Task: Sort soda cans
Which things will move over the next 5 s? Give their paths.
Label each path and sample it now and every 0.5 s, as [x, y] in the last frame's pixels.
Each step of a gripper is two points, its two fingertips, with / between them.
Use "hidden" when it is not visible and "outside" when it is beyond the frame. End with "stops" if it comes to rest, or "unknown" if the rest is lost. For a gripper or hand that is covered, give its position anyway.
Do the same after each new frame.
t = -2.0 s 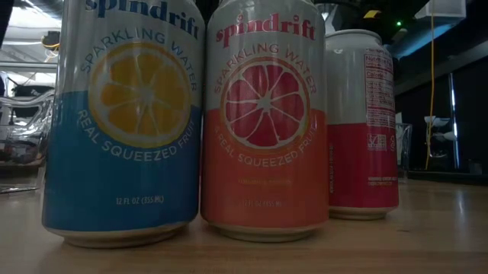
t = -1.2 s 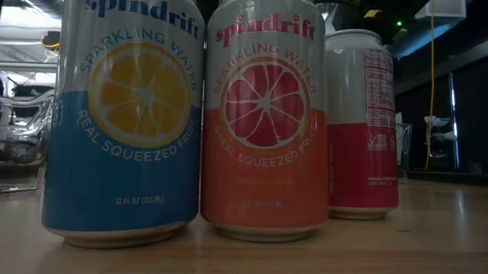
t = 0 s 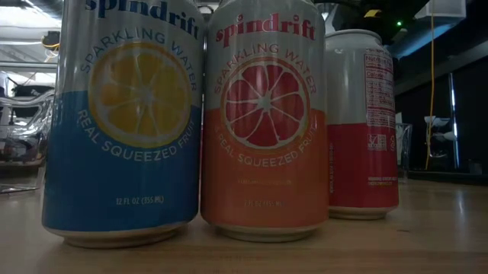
black robot gripper: outside outside outside outside outside outside outside outside outside [15, 114]/[42, 114] [40, 111]/[69, 111]

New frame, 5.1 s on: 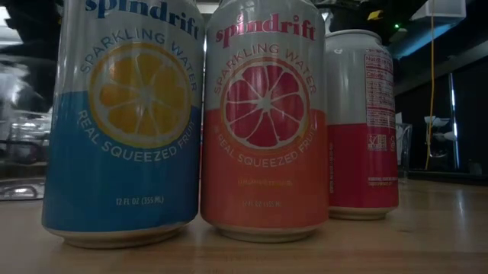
clear plastic bin: [21, 133] [23, 132] [24, 131] [24, 131] [24, 131] [28, 134] [40, 137] [62, 141] [84, 145] [93, 146] [95, 146]
black robot gripper: [46, 110]/[76, 110] outside outside outside [19, 107]/[50, 103] [19, 109]/[50, 105] [28, 115]/[59, 113] [50, 123]/[79, 123] [75, 128]/[101, 128] [88, 129]/[115, 129] [91, 129]/[118, 129]

